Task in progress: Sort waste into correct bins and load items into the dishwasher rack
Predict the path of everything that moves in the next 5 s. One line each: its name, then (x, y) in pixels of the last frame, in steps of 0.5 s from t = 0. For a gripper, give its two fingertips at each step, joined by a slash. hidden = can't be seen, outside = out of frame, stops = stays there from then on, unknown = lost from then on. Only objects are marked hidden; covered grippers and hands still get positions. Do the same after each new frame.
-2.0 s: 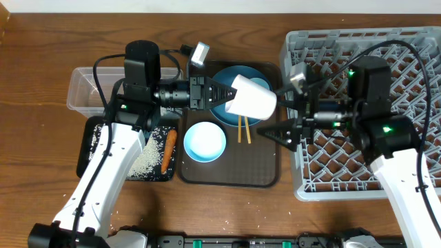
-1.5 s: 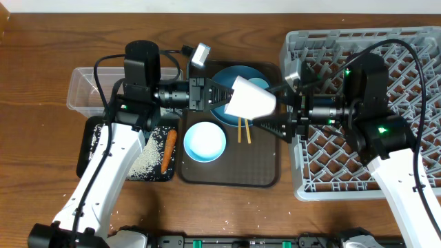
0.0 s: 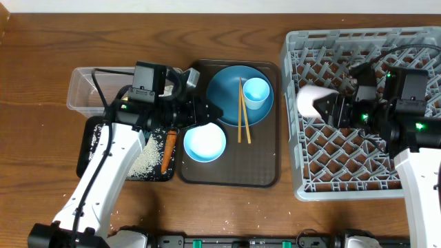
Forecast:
pale pink cup: (317, 102) (324, 123) (318, 132) (316, 135) (314, 138) stops
light blue cup: (256, 93) (256, 93) (256, 93) (256, 93) (256, 93) (254, 89) (250, 80) (245, 71) (225, 70) (255, 97) (260, 100)
left gripper: (223, 111)/(222, 114) (214, 110)/(214, 114) (214, 110)/(213, 114) (229, 102)/(226, 109) (244, 94)/(240, 104) (250, 87)/(245, 97) (243, 79)/(239, 89) (235, 72)/(232, 80) (211, 69)/(209, 72) (239, 90)/(237, 94) (244, 93)/(242, 97)
right gripper: (320, 94)/(314, 104) (325, 112)/(321, 122) (320, 120)/(316, 132) (317, 121)/(313, 135) (315, 121)/(311, 139) (313, 121)/(310, 140) (312, 119)/(308, 139) (310, 117)/(307, 138) (302, 96)/(283, 115) (287, 95)/(275, 123) (284, 94)/(271, 122)

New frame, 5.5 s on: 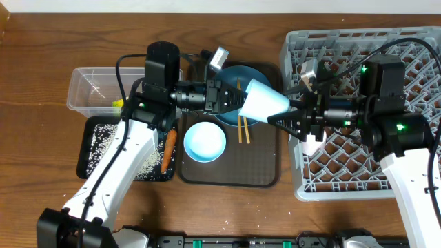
light blue cup: (265, 103) (267, 101) (302, 114) (336, 127) (365, 137) (362, 135) (359, 132) (356, 134) stops
left gripper: (248, 96)/(246, 100) (245, 103)/(243, 111) (244, 104)/(243, 110) (244, 104)/(243, 108) (244, 104)/(243, 107) (244, 104)/(243, 107) (244, 104)/(243, 107) (241, 105)/(240, 108) (237, 106)/(237, 109) (201, 125)/(198, 129) (166, 124)/(161, 128)
right gripper: (281, 94)/(267, 120) (285, 86)/(272, 111) (314, 98)/(306, 119) (342, 111)/(339, 127) (367, 121)/(367, 133) (363, 117)/(363, 130) (359, 113)/(359, 127) (357, 111)/(358, 126) (356, 110)/(358, 125) (302, 104)/(302, 116) (231, 120)/(237, 139)

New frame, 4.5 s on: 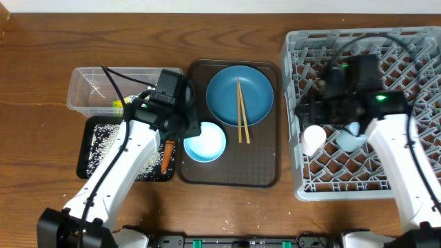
light blue bowl: (205, 142) (205, 142) (205, 142) (205, 142) (204, 142) (201, 141) (198, 140) (216, 128) (320, 66) (327, 58) (311, 62)
left gripper: (198, 127)/(196, 131) (163, 124)/(158, 128) (129, 134)/(126, 137) (124, 135)/(122, 138) (127, 134)/(124, 137) (130, 133)/(127, 137) (132, 132)/(129, 136) stops
right gripper: (298, 103)/(298, 116) (227, 121)/(232, 141) (191, 149)/(199, 164) (186, 154)/(195, 165) (189, 153)/(196, 161) (187, 153)/(193, 161) (185, 153)/(191, 160) (205, 141)/(209, 147) (311, 79)/(310, 83) (325, 65)/(323, 69) (316, 63)/(315, 67)

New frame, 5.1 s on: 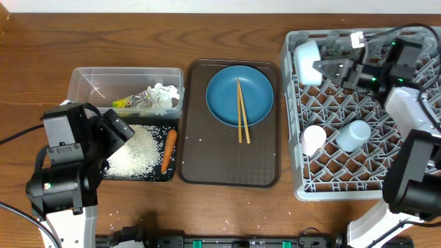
light blue bowl: (308, 63) (306, 67) (303, 71) (311, 74) (318, 78) (313, 79) (309, 80) (319, 81) (326, 87) (326, 93) (326, 93)
right gripper: (314, 63)/(313, 66) (311, 66)/(310, 69) (308, 69)/(307, 72) (316, 73)/(315, 77) (324, 74)/(323, 78) (319, 75)/(318, 78) (316, 76)/(315, 79) (333, 75)/(331, 79) (350, 71)/(348, 77) (354, 65)/(351, 71) (331, 50)/(330, 56)

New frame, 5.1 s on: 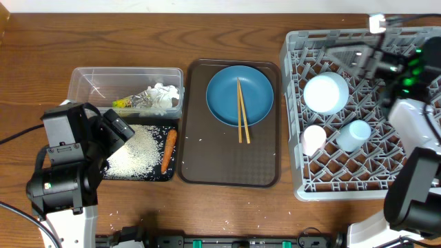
right gripper: (327, 47)/(325, 52) (298, 40)/(296, 45) (292, 58)/(291, 62) (298, 64)/(297, 68) (312, 63)/(311, 67) (311, 56)/(310, 60) (312, 76)/(311, 79) (314, 88)/(313, 91) (290, 87)/(292, 96) (247, 107)/(254, 119) (241, 118)/(251, 123)

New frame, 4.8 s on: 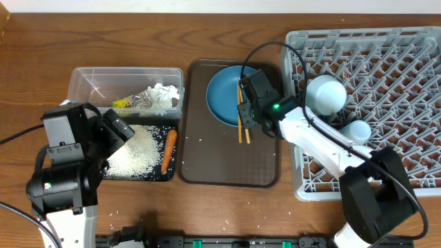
wooden chopstick: (244, 112) (244, 112) (244, 112) (244, 112) (244, 112) (243, 112) (259, 100) (317, 77) hidden hidden hidden
right gripper: (241, 117)/(251, 122) (240, 120)/(250, 124) (239, 123)/(250, 125) (239, 125)/(249, 126) (240, 126)/(249, 127) (244, 126)/(250, 125) (263, 114)/(267, 113) (317, 94)/(321, 94) (316, 90)/(321, 90) (298, 88)/(305, 88) (283, 82)/(291, 82)

